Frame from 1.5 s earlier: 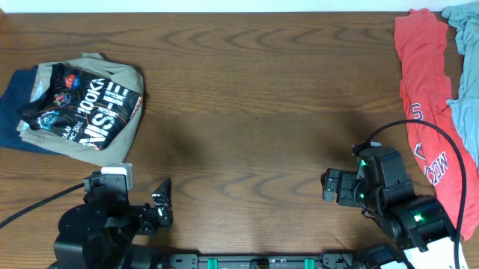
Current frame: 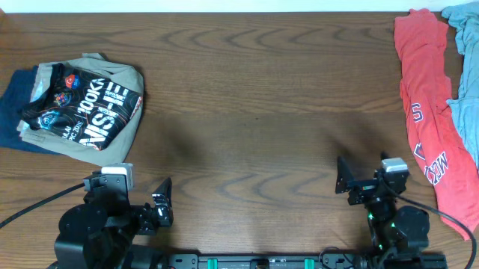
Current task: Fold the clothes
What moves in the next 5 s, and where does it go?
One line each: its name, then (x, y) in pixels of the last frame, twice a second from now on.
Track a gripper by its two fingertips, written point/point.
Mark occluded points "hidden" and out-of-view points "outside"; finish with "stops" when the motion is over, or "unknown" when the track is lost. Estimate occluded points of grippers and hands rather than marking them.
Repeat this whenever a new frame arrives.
robot's left gripper: (129, 171)/(175, 176) (129, 171)/(175, 176) (129, 171)/(175, 176) (129, 171)/(175, 176) (129, 171)/(175, 176) (126, 176)/(170, 178) (136, 163)/(176, 165) (132, 140)/(175, 145) (137, 146)/(178, 150) stops

